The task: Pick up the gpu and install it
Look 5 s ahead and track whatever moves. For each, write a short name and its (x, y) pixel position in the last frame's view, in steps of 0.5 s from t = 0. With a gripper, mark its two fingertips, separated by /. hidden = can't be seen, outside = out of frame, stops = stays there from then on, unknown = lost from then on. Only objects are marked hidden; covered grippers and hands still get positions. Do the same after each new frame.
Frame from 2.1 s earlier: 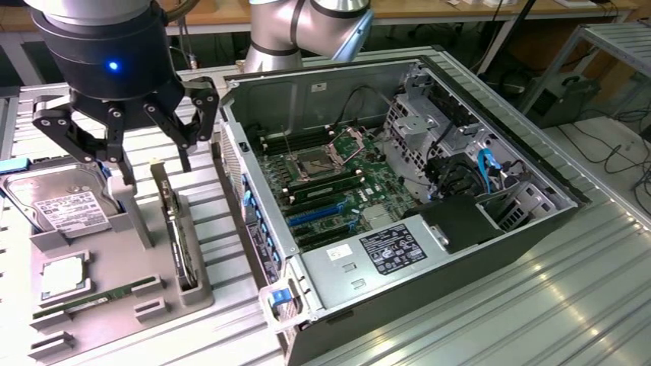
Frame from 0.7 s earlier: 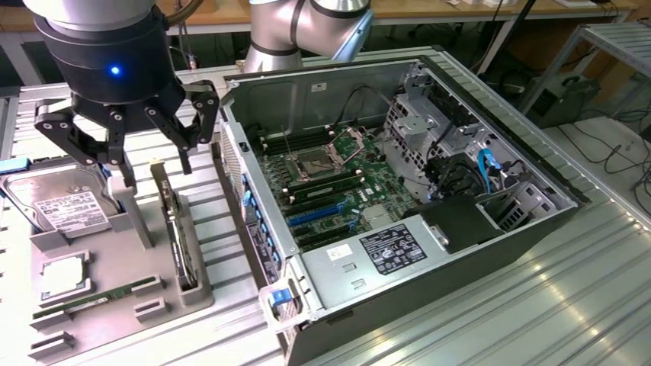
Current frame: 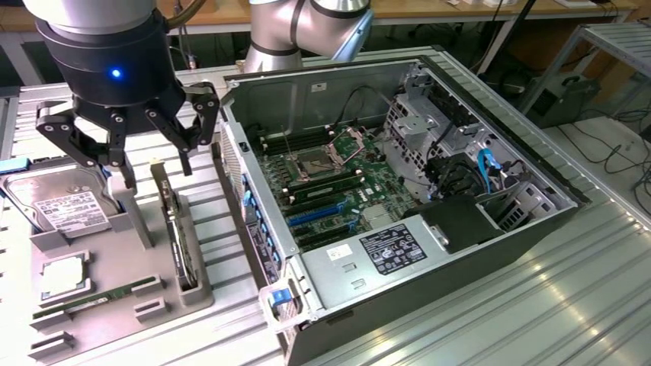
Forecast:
gripper: (185, 171)/(135, 182) (185, 172)/(136, 183) (186, 172)/(136, 183) (186, 173)/(136, 184) (186, 174)/(137, 185) (186, 175)/(137, 186) (186, 176)/(138, 187) (187, 180)/(139, 191) (190, 190)/(143, 201) (193, 205)/(150, 216) (197, 220)/(156, 231)

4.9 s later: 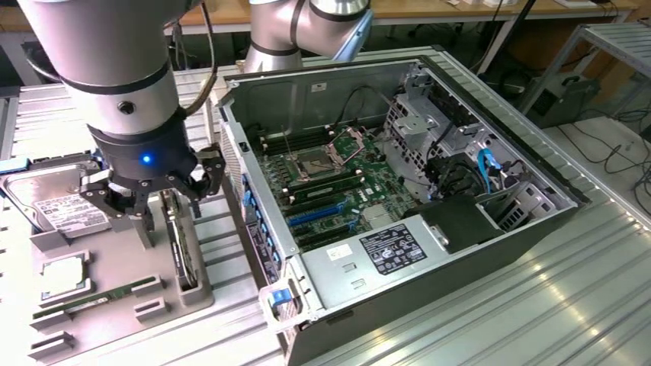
gripper: (196, 214)/(154, 225) (199, 237)/(161, 248) (199, 239)/(161, 250) (199, 240)/(161, 252) (199, 241)/(161, 252) (199, 241)/(161, 252) (199, 242)/(161, 253) (196, 243)/(165, 252) (194, 244)/(167, 252) (194, 244)/(168, 252) (188, 246)/(174, 250)

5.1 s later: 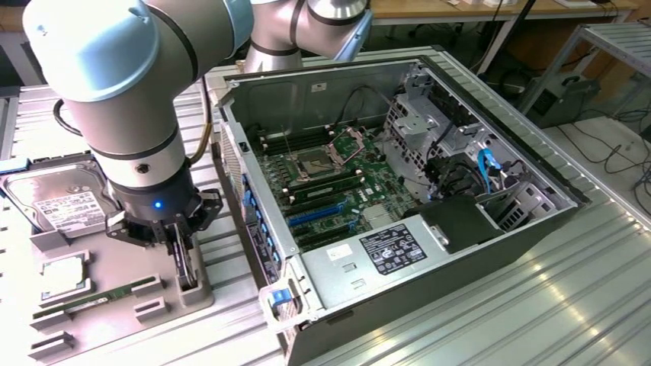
graphics card: (177, 231) (177, 231) (177, 230) (176, 228) (175, 226) (174, 225) (173, 222) (171, 219) (170, 217) stops
gripper: (188, 246)/(174, 250) (188, 246)/(174, 250) (188, 246)/(174, 250) (186, 242)/(173, 246) (186, 239)/(172, 243) (184, 236)/(171, 240) (183, 232)/(169, 235) (182, 227)/(167, 231) (181, 223)/(166, 227) (180, 220)/(165, 224) (179, 217)/(163, 221)

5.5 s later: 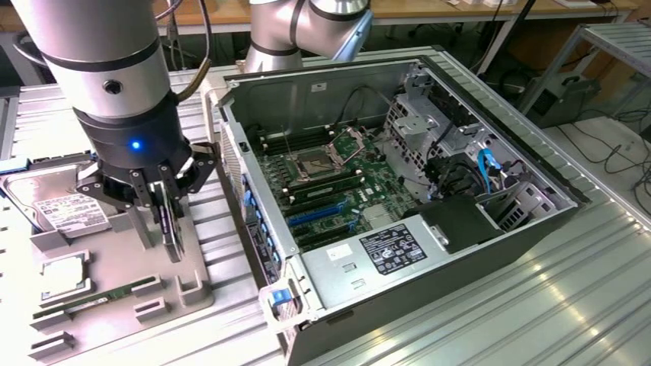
graphics card: (167, 209) (166, 208) (165, 207) (164, 205) (164, 204) (164, 203) (163, 201) (162, 199) (161, 197) (160, 194) (159, 191)
gripper: (177, 213)/(162, 217) (177, 211)/(161, 215) (176, 209)/(160, 213) (175, 207)/(160, 211) (175, 205)/(159, 209) (174, 203)/(158, 207) (173, 201)/(157, 205) (172, 198)/(156, 202) (172, 195)/(155, 199) (171, 193)/(154, 197) (170, 190)/(153, 194)

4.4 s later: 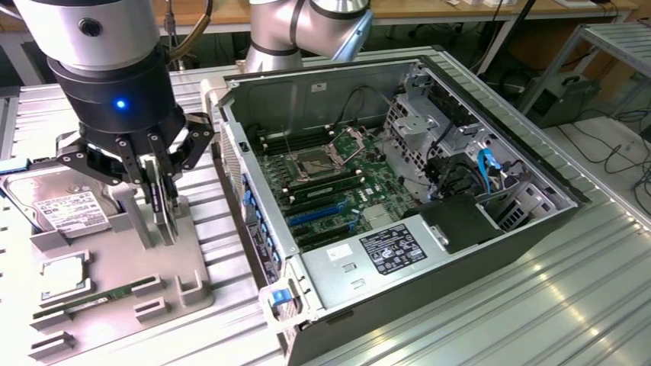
graphics card: (161, 195) (159, 191) (158, 188) (156, 184) (154, 178) (152, 172) (149, 165) (146, 157) (143, 149) (141, 142) (139, 136)
gripper: (171, 193)/(154, 197) (170, 191)/(153, 195) (169, 185)/(151, 189) (167, 180)/(149, 184) (165, 175)/(147, 179) (164, 170)/(145, 174) (161, 160)/(141, 164) (158, 154)/(139, 157) (156, 147)/(136, 151) (154, 139)/(134, 143) (153, 137)/(132, 140)

